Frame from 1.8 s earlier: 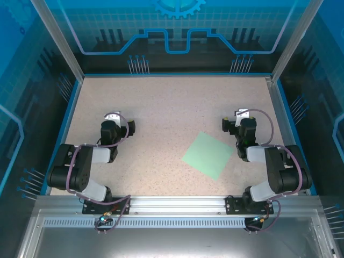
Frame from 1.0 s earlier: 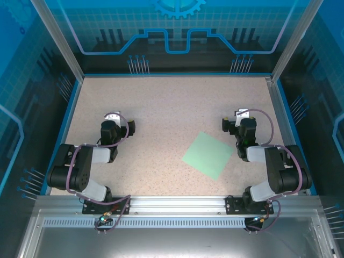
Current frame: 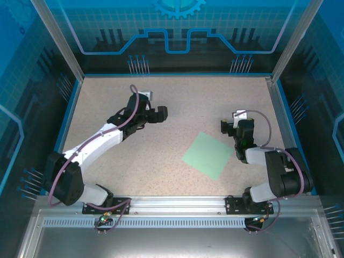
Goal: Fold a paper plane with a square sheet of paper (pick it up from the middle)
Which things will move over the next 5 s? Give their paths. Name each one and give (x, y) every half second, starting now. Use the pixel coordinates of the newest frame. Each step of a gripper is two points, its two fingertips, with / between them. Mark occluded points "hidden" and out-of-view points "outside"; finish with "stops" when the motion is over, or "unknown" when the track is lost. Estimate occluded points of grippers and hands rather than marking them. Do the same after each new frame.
green square paper sheet: (208, 155) (208, 155) (208, 155) (205, 153) (188, 144) (174, 137) stops
robot's left gripper: (145, 111)/(164, 111) (188, 127)/(201, 129) (205, 142)/(215, 143) (200, 144)/(210, 144) (175, 132)/(185, 128) (158, 127)/(171, 118) (128, 129)/(139, 116) (128, 131)/(140, 118) stops
robot's right gripper: (226, 120)/(245, 119) (231, 102)/(250, 106) (238, 111)/(253, 121) (234, 114)/(249, 125) (230, 115)/(246, 125) (199, 115)/(217, 119) (166, 134)/(184, 131) (167, 138)/(183, 135) (167, 139)/(182, 136) (168, 138)/(181, 137) (165, 136)/(181, 134)

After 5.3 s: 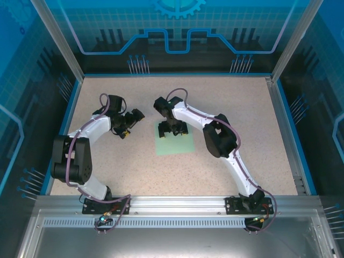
green square paper sheet: (174, 137) (174, 137) (169, 135) (165, 132) (172, 134) (175, 138) stops
robot's left gripper: (130, 132)/(142, 119) (130, 132)/(142, 119) (130, 132)/(143, 119) (138, 130)/(150, 120) (159, 130)/(166, 124) (166, 132)/(168, 131) (170, 136)/(170, 135) (169, 137)/(169, 137) (169, 138)/(170, 137) (165, 131)/(170, 127) (165, 131)/(170, 128)
robot's right gripper: (165, 137)/(181, 135) (167, 137)/(181, 136) (168, 137)/(173, 136) (163, 127)/(166, 128) (173, 134)/(176, 134) (177, 137)/(181, 138) (177, 137)/(181, 137) (178, 135)/(184, 136) stops

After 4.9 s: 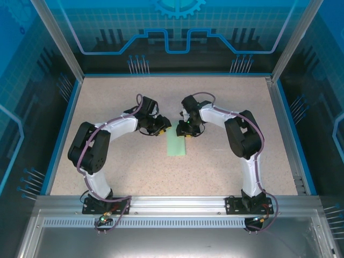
robot's left gripper: (165, 131)/(170, 127) (165, 133)/(170, 129) (165, 134)/(170, 131) (169, 136)/(171, 134) (170, 137)/(172, 135) (170, 138)/(171, 137) stops
robot's right gripper: (179, 136)/(185, 137) (179, 136)/(185, 137) (179, 137)/(185, 137) (179, 137)/(185, 137) (179, 137)/(185, 137) (179, 137)/(185, 137) (179, 132)/(187, 133) (175, 136)/(178, 137) (180, 138)/(183, 139) (187, 137)/(188, 137) (177, 133)/(178, 133)

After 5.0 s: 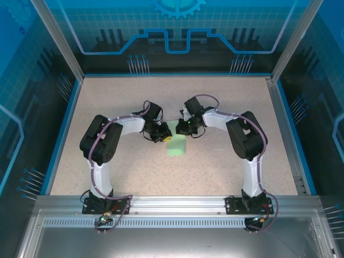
robot's right gripper: (177, 133)/(178, 133) (185, 130)/(186, 130) (177, 123)/(178, 123) (180, 125)/(181, 126) (187, 120)/(188, 120) (178, 138)/(179, 139) (180, 147)/(180, 147) (185, 154)/(186, 154) (179, 151)/(180, 151) (185, 158)/(186, 158) (177, 133)/(178, 133)

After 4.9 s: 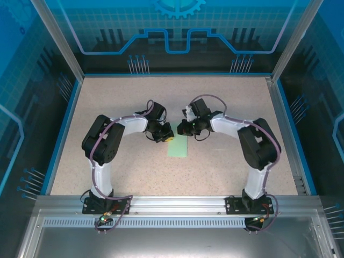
green square paper sheet: (178, 139) (179, 139) (187, 139) stops
robot's left gripper: (171, 139)/(172, 139) (172, 139)/(175, 138) (186, 148)/(187, 148) (190, 151)/(190, 151) (190, 150)/(190, 150) (189, 150)/(189, 150) (189, 150)/(189, 150) (189, 151)/(189, 151) (188, 151)/(188, 151) (192, 147)/(192, 147) (190, 151)/(190, 151)
robot's right gripper: (178, 133)/(178, 133) (182, 134)/(182, 134) (193, 136)/(193, 136) (192, 142)/(192, 142) (192, 143)/(192, 143) (197, 137)/(197, 137) (202, 130)/(202, 130) (201, 123)/(201, 123) (194, 140)/(194, 140) stops

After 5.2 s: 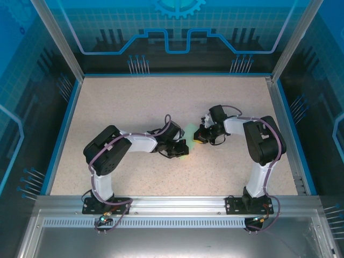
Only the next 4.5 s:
green square paper sheet: (188, 140) (188, 140) (185, 141) (182, 141) stops
robot's left gripper: (187, 155)/(187, 155) (181, 163)/(181, 163) (164, 137)/(170, 134) (156, 139)/(164, 134) (157, 144)/(166, 139) (163, 150)/(173, 142) (169, 156)/(179, 148) (170, 156)/(180, 149) (171, 155)/(182, 149) (171, 156)/(183, 150)
robot's right gripper: (194, 141)/(194, 141) (194, 140)/(194, 140) (189, 133)/(193, 134) (184, 131)/(190, 132) (176, 129)/(181, 130) (180, 128)/(185, 129) stops

